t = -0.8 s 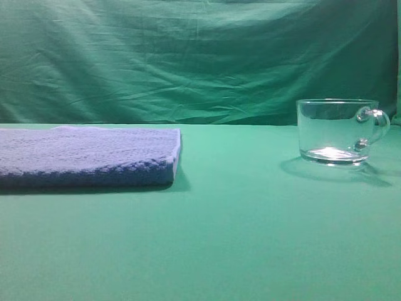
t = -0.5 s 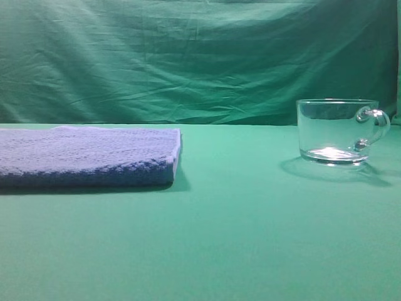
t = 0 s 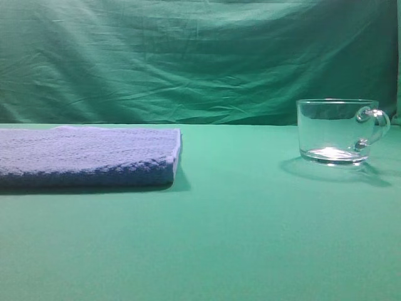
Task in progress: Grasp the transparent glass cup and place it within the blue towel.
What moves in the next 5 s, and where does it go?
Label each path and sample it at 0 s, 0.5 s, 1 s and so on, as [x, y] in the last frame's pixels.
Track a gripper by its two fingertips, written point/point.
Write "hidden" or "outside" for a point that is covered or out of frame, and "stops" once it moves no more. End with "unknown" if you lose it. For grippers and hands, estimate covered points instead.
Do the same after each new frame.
transparent glass cup: [339, 131] [339, 131] [339, 131] [339, 131] [339, 131] [339, 131] [339, 131] [332, 129] [283, 76] [153, 36] [55, 84]
black robot gripper: outside outside outside outside outside outside [362, 114]/[399, 114] [361, 143]/[381, 142] [312, 86]/[324, 86] [180, 45]/[192, 46] [82, 94]/[95, 93]

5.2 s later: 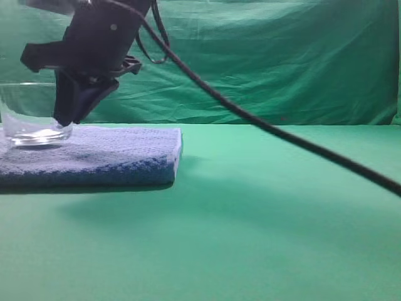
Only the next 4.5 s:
black robot gripper: [63, 124]/[76, 122] [46, 117]/[95, 110] outside outside outside outside outside outside outside outside

